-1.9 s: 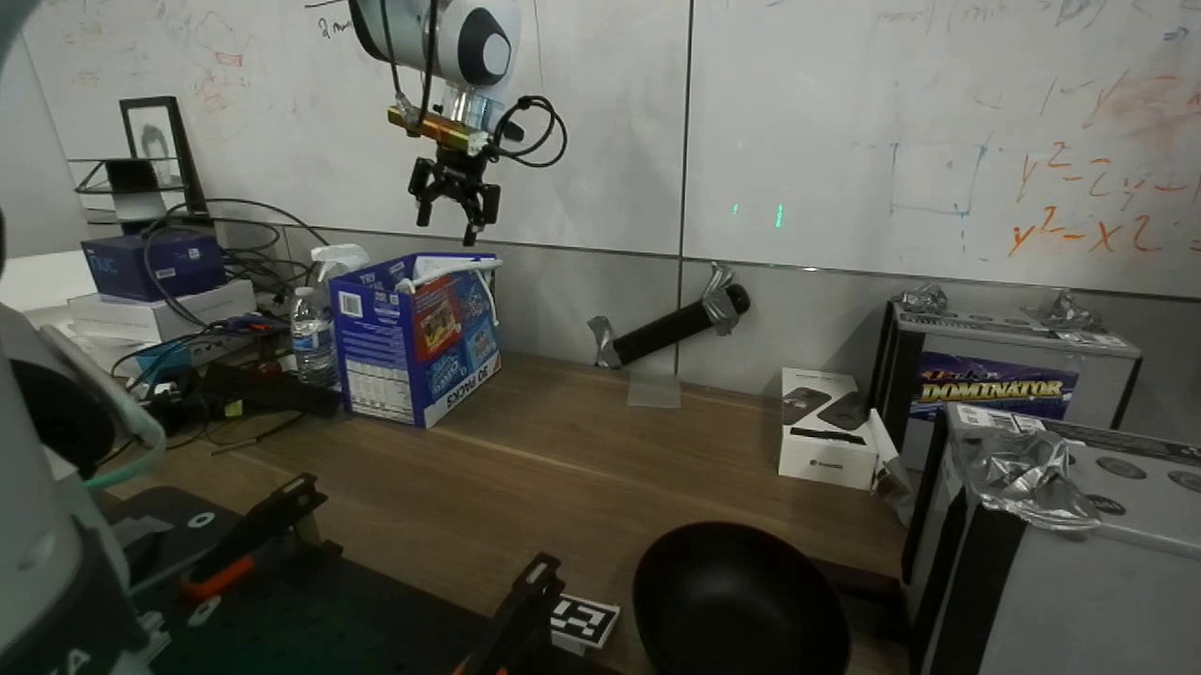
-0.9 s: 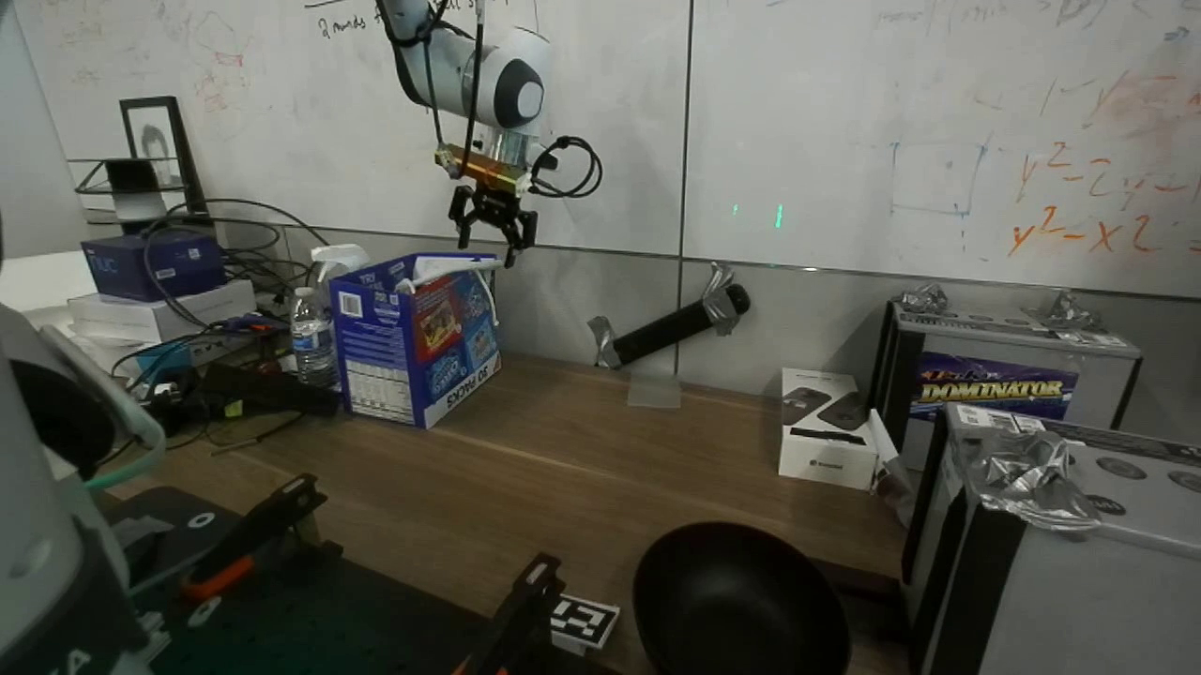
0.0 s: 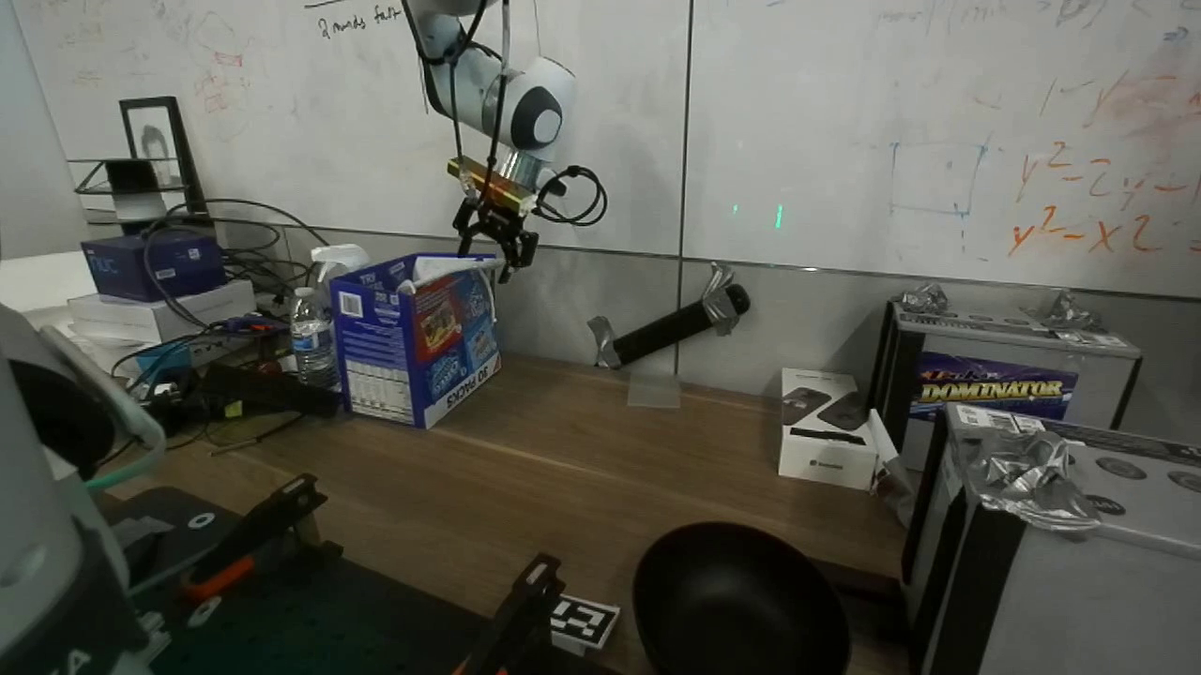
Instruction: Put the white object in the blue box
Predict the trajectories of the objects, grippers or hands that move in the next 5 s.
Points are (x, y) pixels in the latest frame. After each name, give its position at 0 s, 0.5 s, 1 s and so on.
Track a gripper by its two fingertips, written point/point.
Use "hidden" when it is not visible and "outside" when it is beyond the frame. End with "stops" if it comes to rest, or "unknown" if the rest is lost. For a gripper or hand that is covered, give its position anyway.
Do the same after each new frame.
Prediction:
gripper: (503, 283)/(464, 261) (487, 261)/(450, 235) (423, 248)/(384, 219) (374, 264)/(331, 233) (406, 253)/(364, 225) (471, 247)/(436, 224) (530, 252)/(504, 233) (543, 292)/(531, 277) (506, 301)/(505, 288) (499, 304)/(502, 289) (476, 301)/(482, 288)

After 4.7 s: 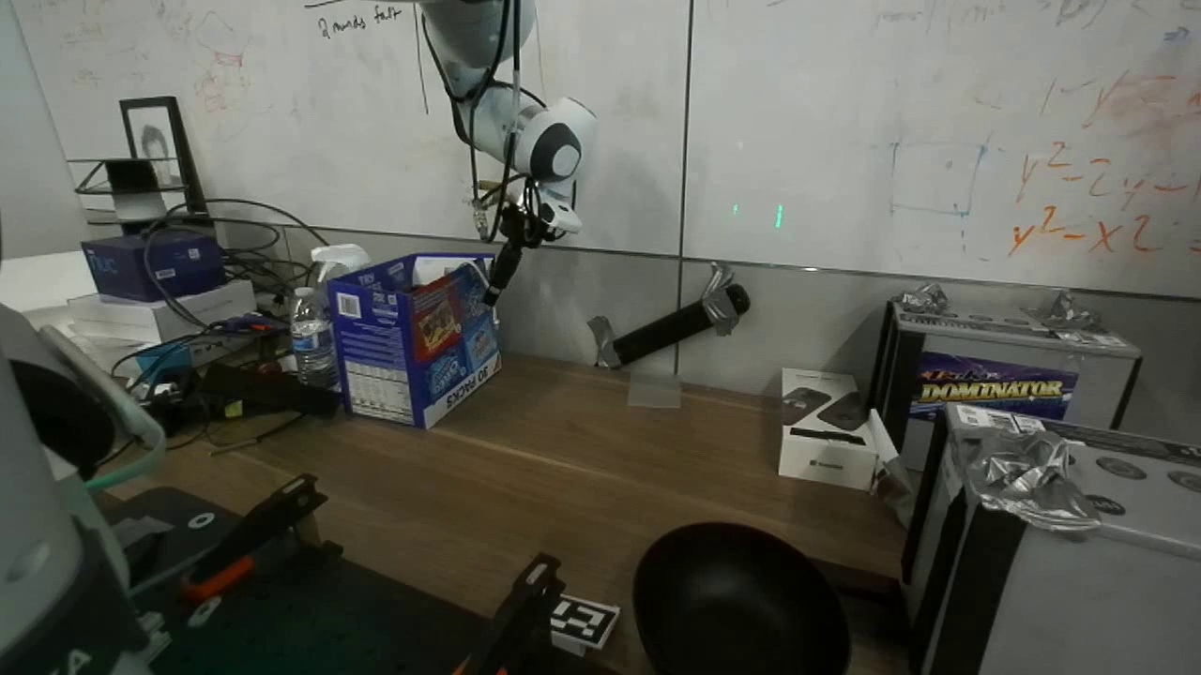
gripper: (491, 305)/(495, 291) (473, 298)/(480, 285) (472, 284)/(481, 270) (473, 283)/(483, 270) (475, 289)/(480, 281) (478, 285)/(478, 284) (474, 270)/(475, 268) (454, 224)/(454, 222) (410, 180)/(410, 179) (398, 191)/(398, 190) (402, 212)/(400, 202)

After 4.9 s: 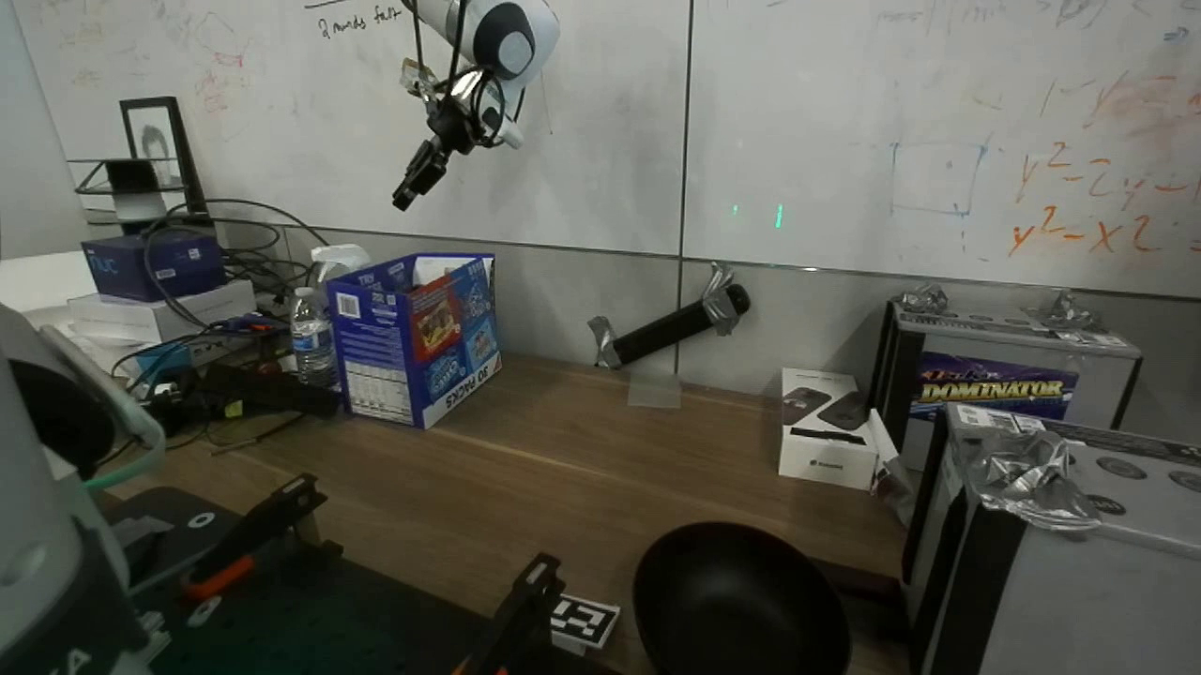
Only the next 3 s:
gripper: (401, 210)/(401, 203) (412, 188)/(393, 178) (490, 100)/(433, 99) (533, 20)/(442, 22) (550, 0)/(440, 3) (520, 25)/(399, 21) (509, 44)/(386, 39)

